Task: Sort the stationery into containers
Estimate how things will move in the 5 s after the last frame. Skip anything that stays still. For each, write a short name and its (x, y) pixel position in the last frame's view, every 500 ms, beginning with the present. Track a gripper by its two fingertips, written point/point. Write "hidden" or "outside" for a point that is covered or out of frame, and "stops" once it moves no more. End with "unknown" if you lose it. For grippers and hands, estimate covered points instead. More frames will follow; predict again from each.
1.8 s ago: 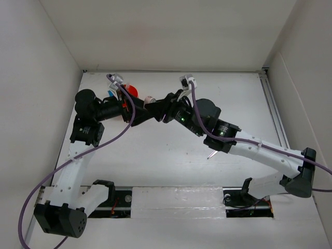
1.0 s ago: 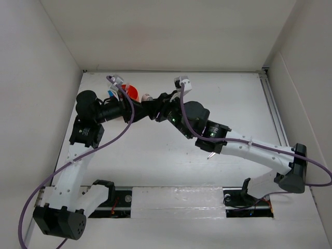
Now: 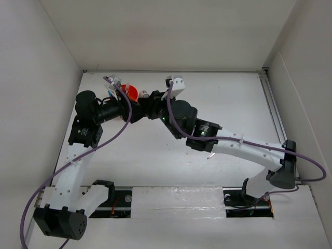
small pink stapler: (143, 97) (142, 98) (139, 99) (137, 101) (137, 101) (137, 101) hidden (137, 100) (141, 97) (133, 90) hidden
robot's left gripper: (145, 105)/(150, 109) (142, 106)/(150, 110) (144, 108)/(146, 109) (143, 110)/(145, 111) (143, 110)/(145, 111) (144, 110)/(146, 111) (145, 109)/(146, 111) (145, 108)/(146, 110) (143, 102)/(145, 103) (133, 94)/(136, 95) (118, 98)/(122, 98)
robot's right gripper: (138, 100)/(145, 99) (137, 101)/(144, 99) (134, 103)/(141, 102) (134, 105)/(140, 104) (133, 105)/(140, 104) (130, 104)/(140, 101) (128, 103)/(141, 100) (130, 101)/(146, 99) (154, 105)/(169, 102) (164, 109)/(178, 106) (176, 112)/(190, 109)

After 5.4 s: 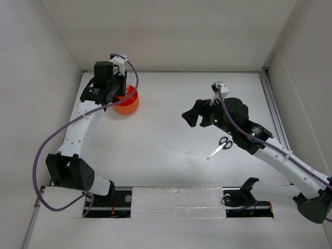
robot's left gripper: (121, 86)/(124, 87) (123, 101)/(126, 102) (125, 108)/(128, 109) (122, 107)/(126, 108) (121, 107)/(124, 108) (122, 108)/(125, 108) (122, 107)/(125, 108) (122, 108)/(125, 109) (122, 108)/(125, 109) (122, 108)/(125, 109) (120, 107)/(126, 109)
robot's right gripper: (182, 114)/(196, 111) (184, 116)/(196, 112) (184, 118)/(196, 114) (184, 118)/(197, 114) (184, 118)/(197, 114) (184, 120)/(196, 115) stops

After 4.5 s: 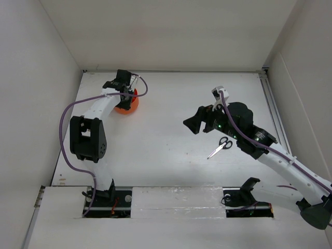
black-handled scissors: (220, 147) (220, 147) (220, 147) (220, 147) (220, 147) (220, 147) (220, 147) (220, 147) (218, 143) (187, 133) (166, 132)
robot's left gripper: (122, 108)/(125, 109) (120, 107)/(126, 109) (107, 96)/(127, 99) (112, 107)/(131, 103) (109, 108)/(127, 103) (108, 114)/(127, 110) (110, 116)/(128, 112) (110, 116)/(128, 112) (114, 116)/(132, 113) (138, 111)/(151, 114) (146, 116)/(153, 124)
robot's right gripper: (184, 121)/(196, 116) (184, 121)/(196, 116) (184, 119)/(198, 114) (203, 113)/(220, 119) (223, 129)/(234, 138) (234, 141)/(238, 145) (231, 145)/(234, 148) (231, 146)/(233, 147) (231, 141)/(231, 141) (193, 120)/(193, 120) (172, 118)/(172, 118)

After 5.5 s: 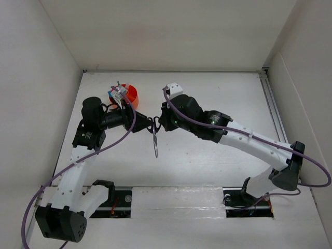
black-handled scissors: (155, 135) (147, 135) (143, 126) (137, 99) (130, 72) (130, 70) (129, 73) (129, 75) (130, 77) (133, 78) (133, 78)
robot's left gripper: (147, 117)/(153, 121) (149, 119)/(151, 120) (149, 118)/(149, 119) (133, 80)/(134, 80) (128, 62)/(129, 61) (126, 58)/(127, 58) (126, 63)/(128, 63) (126, 70)/(127, 70) (128, 73)/(129, 73) (130, 75)/(131, 75) (128, 75)/(133, 75)
robot's right gripper: (160, 119)/(160, 119) (150, 121)/(150, 121) (150, 120)/(155, 117) (176, 117)/(194, 113) (182, 133)/(199, 128) (182, 136)/(198, 132) (186, 136)/(201, 132) (190, 137)/(206, 132) (195, 136)/(210, 131) stops

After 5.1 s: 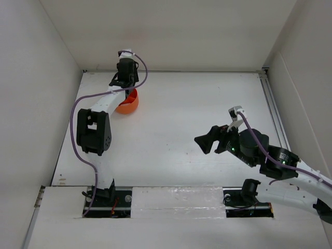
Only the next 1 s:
black-handled scissors: (133, 78) (131, 87) (131, 87)
robot's left gripper: (128, 75)/(133, 74) (108, 56)/(128, 50) (72, 86)/(93, 73)
robot's right gripper: (195, 137)/(210, 132) (196, 135)/(213, 131) (228, 117)/(247, 117)

